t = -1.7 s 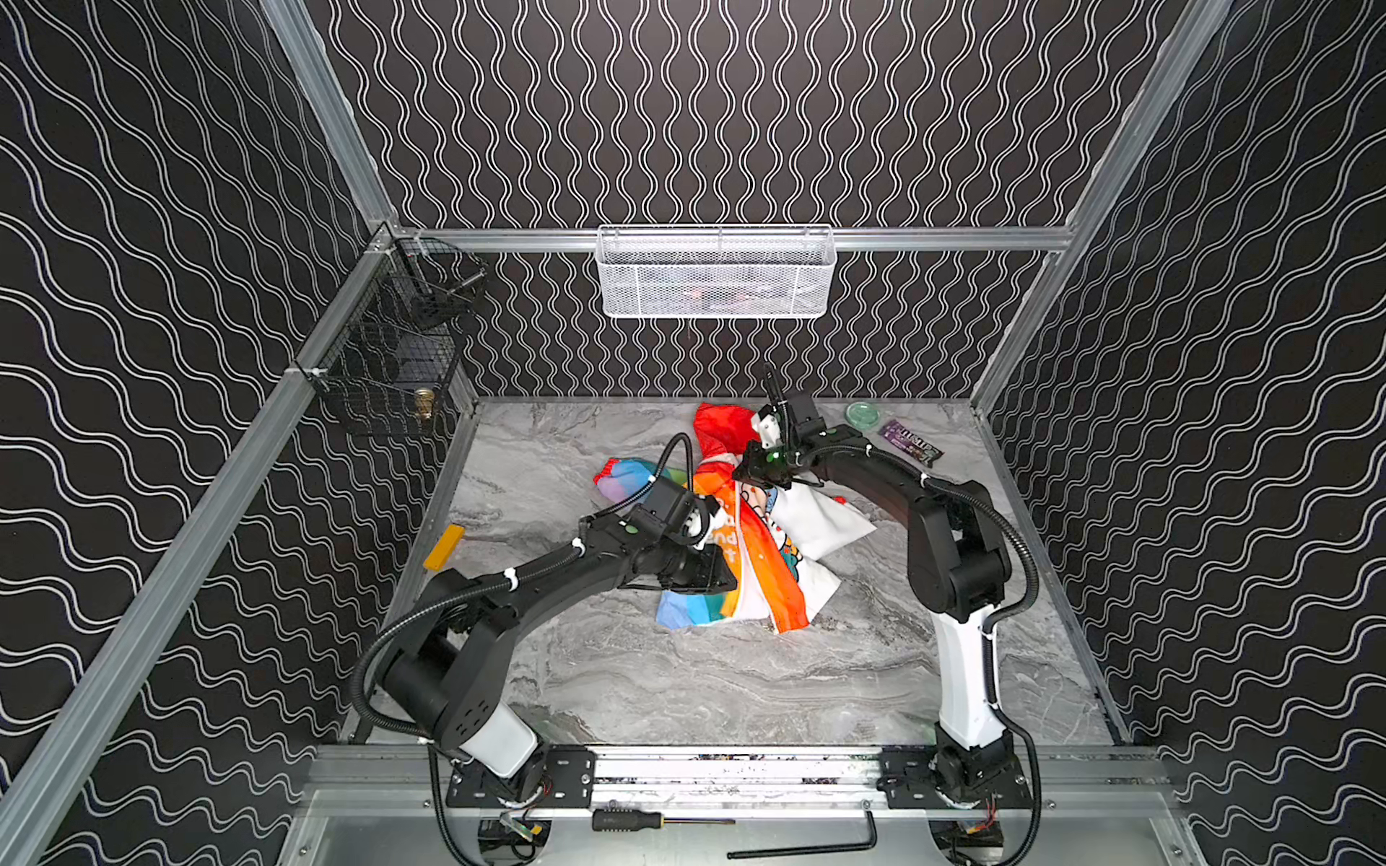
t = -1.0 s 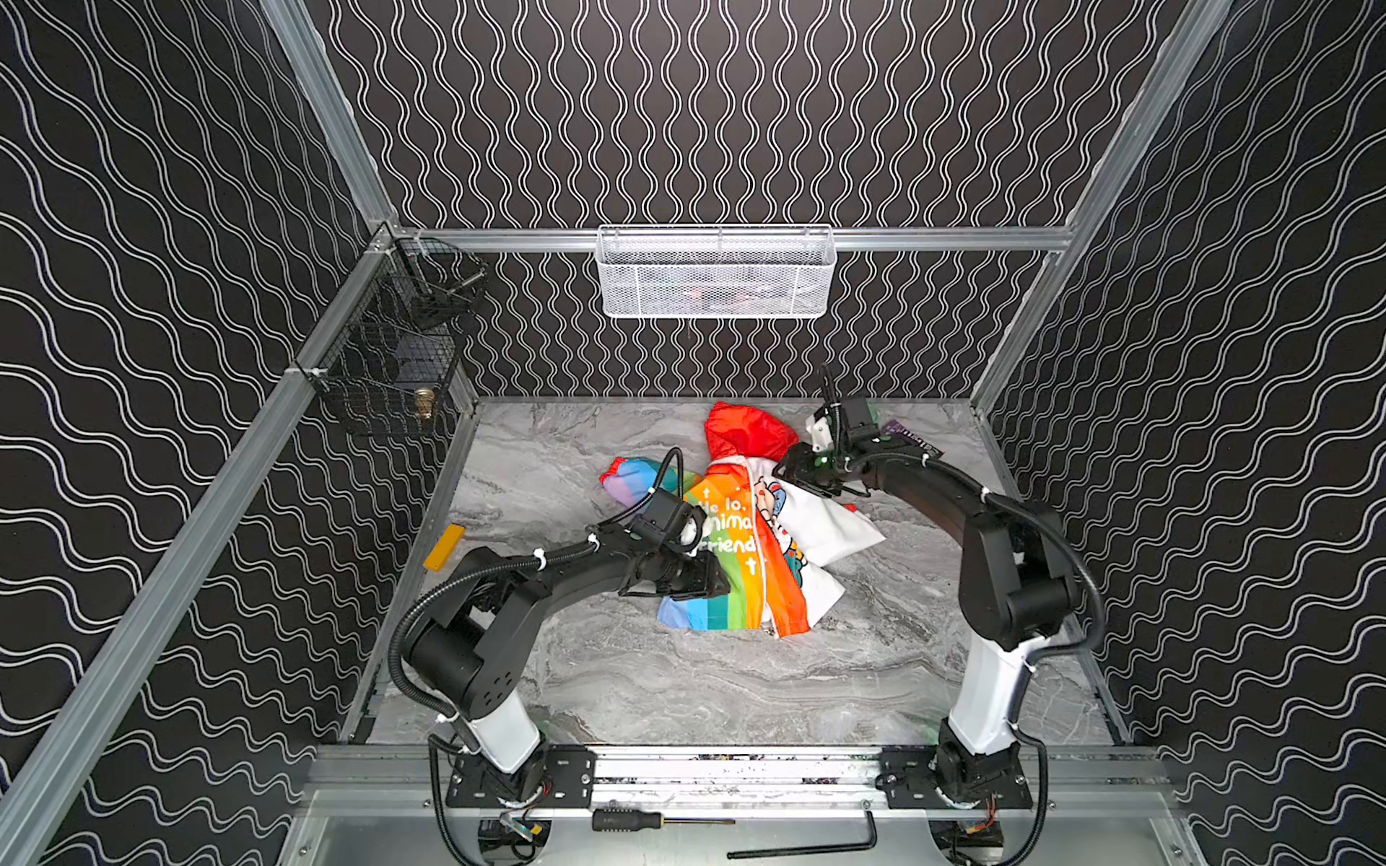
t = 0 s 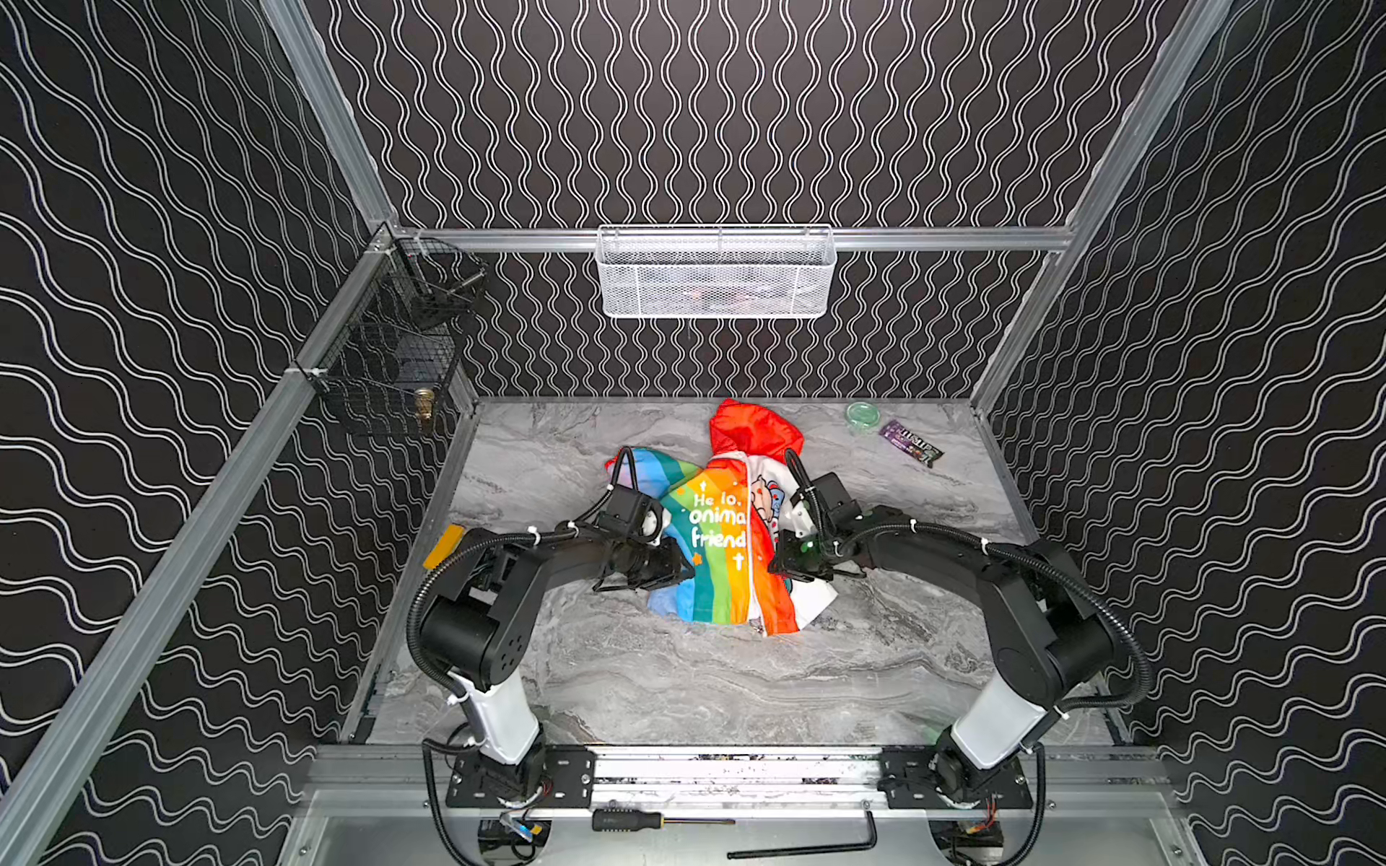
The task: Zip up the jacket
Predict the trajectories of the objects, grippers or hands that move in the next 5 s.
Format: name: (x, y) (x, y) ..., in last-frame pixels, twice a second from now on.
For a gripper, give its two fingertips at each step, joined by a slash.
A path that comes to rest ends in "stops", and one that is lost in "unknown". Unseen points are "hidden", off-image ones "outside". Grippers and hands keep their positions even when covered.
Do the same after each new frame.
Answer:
robot's left gripper: (681, 577)/(692, 573) (671, 570)/(681, 565) (664, 555)/(680, 549) (686, 549)/(702, 546) (711, 565)/(726, 562) (740, 578)/(760, 575) (746, 585)/(766, 583) (705, 627)/(731, 621) (721, 627)/(746, 615) (720, 609)/(737, 603) (725, 604)/(726, 604)
robot's right gripper: (769, 568)/(773, 569) (794, 563)/(796, 564) (786, 546)/(803, 553) (744, 588)/(758, 588) (763, 621)/(774, 622) (774, 621)/(776, 622) (775, 620)/(776, 620) (776, 610)/(780, 612) (777, 613)/(781, 614) (776, 611)/(781, 613) (749, 580)/(761, 587)

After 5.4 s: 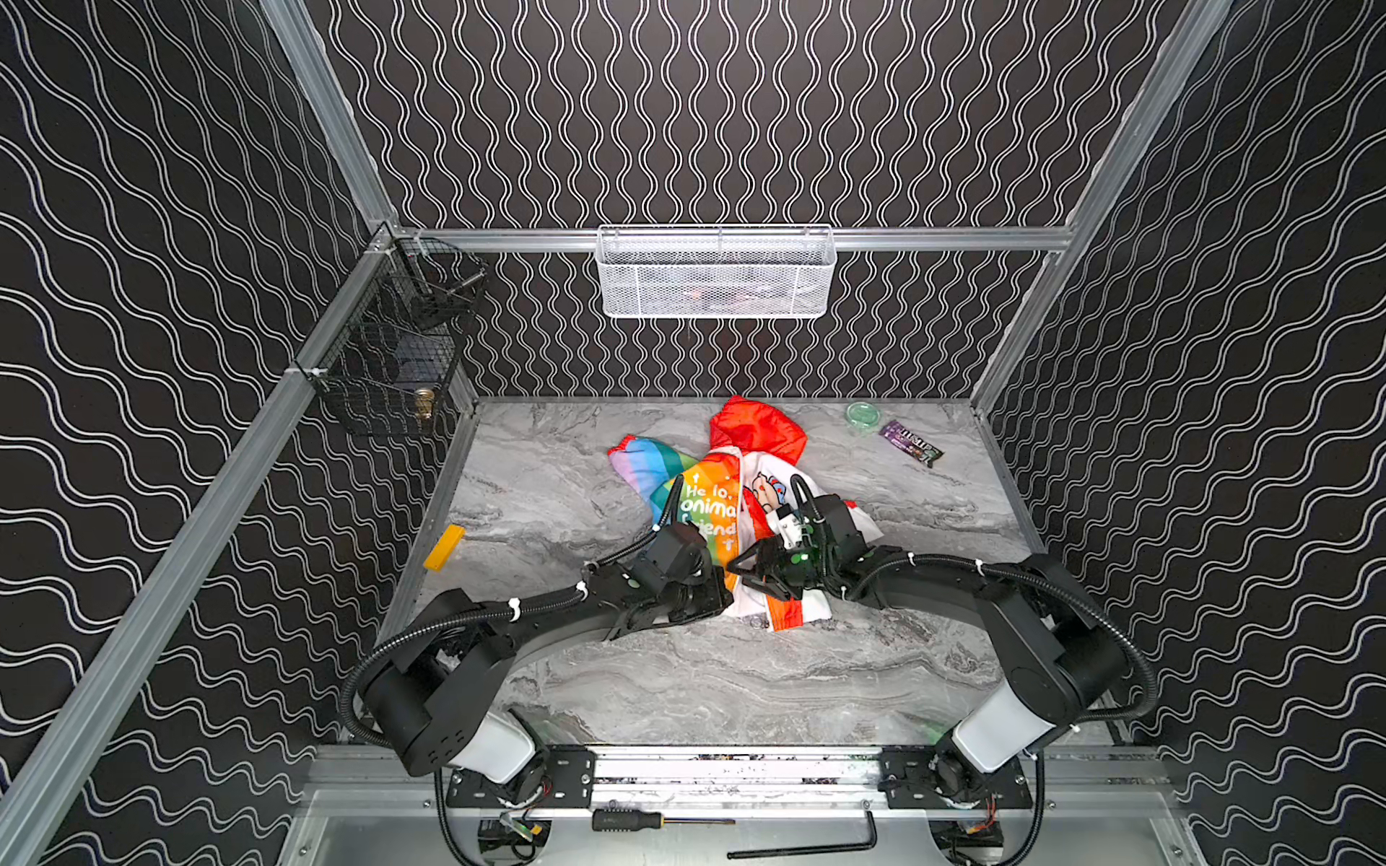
robot's left gripper: (732, 599)/(732, 599) (734, 598)/(734, 598) (715, 605)/(741, 591) (727, 592)/(745, 574) (726, 579)/(743, 563) (712, 567)/(729, 553) (721, 569)/(730, 561) (728, 568)/(733, 565) (731, 568)/(731, 568) (720, 574)/(735, 562) (714, 568)/(727, 556)
robot's right gripper: (728, 568)/(742, 579) (728, 568)/(736, 578) (729, 570)/(729, 570) (723, 559)/(723, 559) (725, 548)/(725, 549) (731, 559)/(731, 559) stops

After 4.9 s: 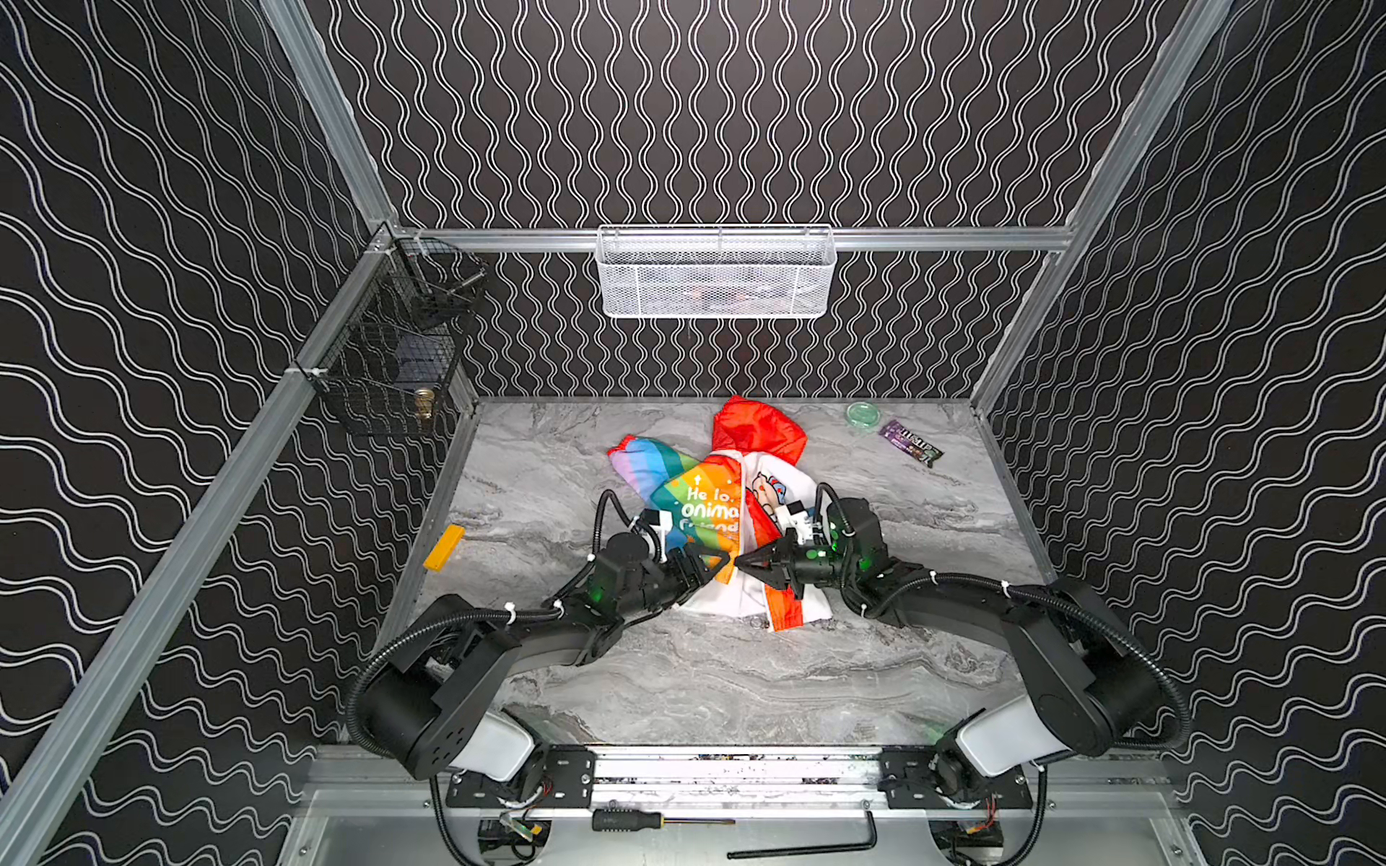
robot's left gripper: (713, 569)/(727, 556) (726, 566)/(733, 560) (733, 568)/(737, 565) (735, 572)/(736, 570) (735, 570)/(735, 570) (714, 564)/(715, 563) (677, 536)/(677, 536) (674, 532)/(675, 532) (686, 563)/(686, 563) (690, 570)/(691, 570) (695, 569)/(696, 569)
robot's right gripper: (736, 562)/(737, 562) (742, 564)/(742, 565) (742, 563)/(742, 563) (742, 563)/(742, 563) (742, 559)/(748, 567) (767, 531)/(805, 549) (815, 512)/(858, 528) (820, 514)/(848, 528) (774, 592)/(793, 599) (769, 624)/(789, 633) (769, 624)/(792, 636)

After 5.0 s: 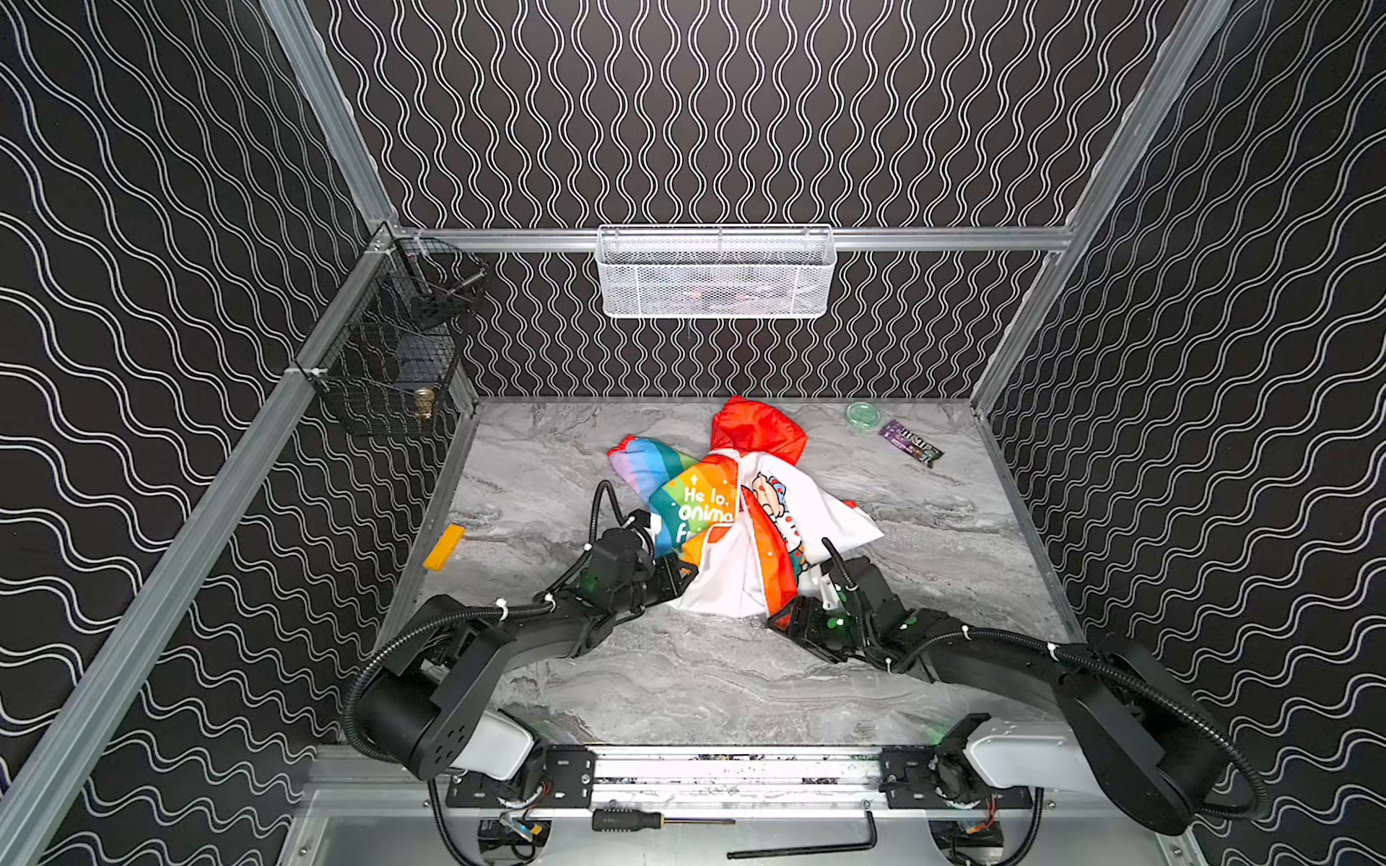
robot's left gripper: (695, 569)/(696, 569) (695, 569)/(695, 569) (694, 571)/(695, 571) (695, 572)/(695, 571) (694, 573)/(695, 572) (700, 556)/(700, 556) (671, 515)/(672, 515) (668, 499)/(668, 499) (696, 474)/(697, 474) (701, 461)/(702, 462) (710, 452)/(710, 452)
robot's right gripper: (769, 624)/(792, 636) (761, 613)/(773, 619) (766, 616)/(777, 621) (770, 620)/(775, 622) (770, 624)/(773, 626) (766, 599)/(766, 599) (764, 545)/(764, 545) (761, 519)/(762, 519) (772, 499)/(772, 499) (780, 483)/(781, 483) (767, 483)/(767, 483)

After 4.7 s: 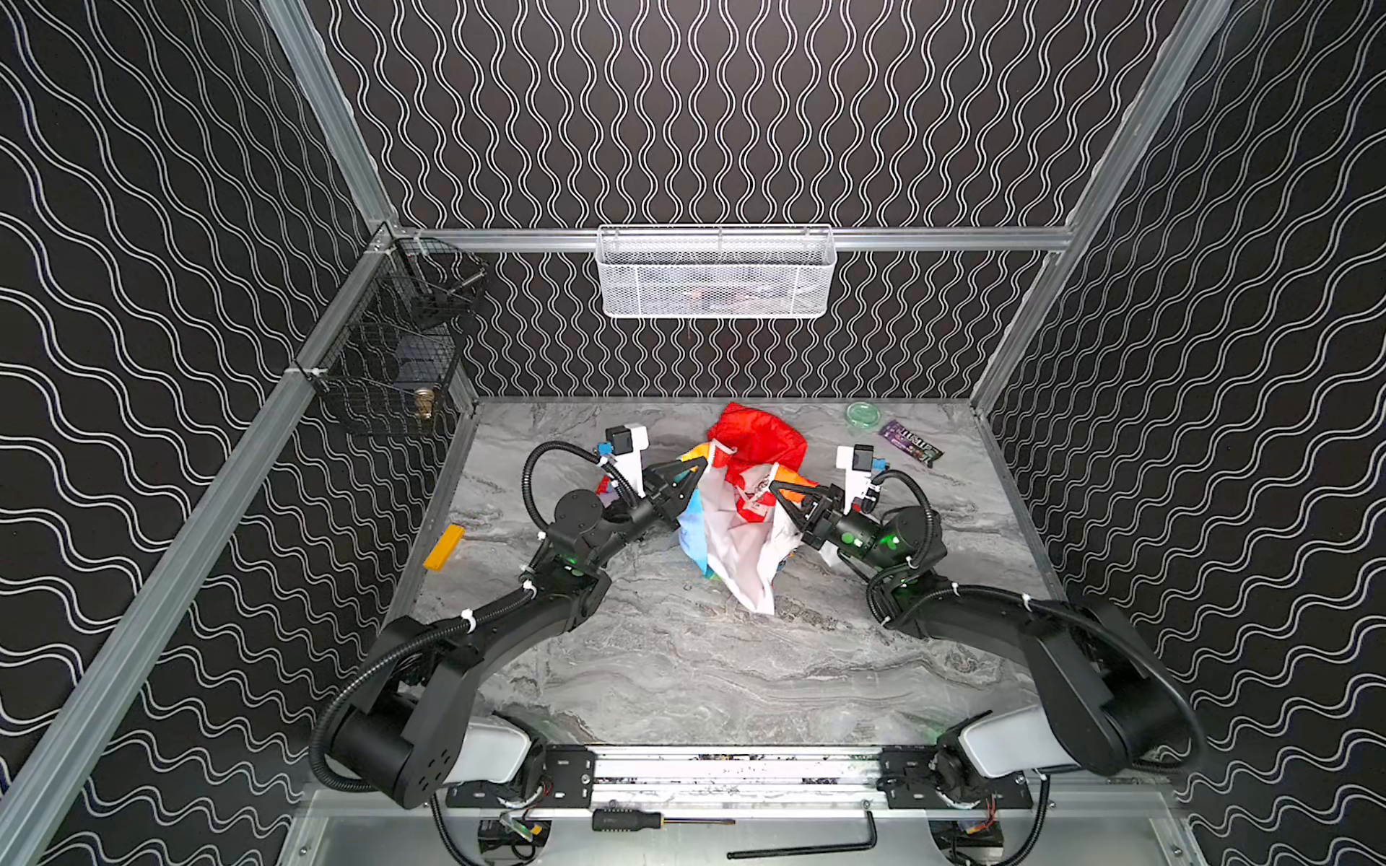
robot's left gripper: (702, 459)/(703, 459) (713, 446)/(714, 447) (726, 448)/(727, 449) stops
robot's right gripper: (773, 483)/(773, 483) (767, 480)/(767, 480) (757, 468)/(757, 468) (750, 464)/(750, 464) (748, 464)/(748, 464) (745, 462)/(745, 462) (746, 466)/(746, 465) (746, 464)/(746, 464) stops

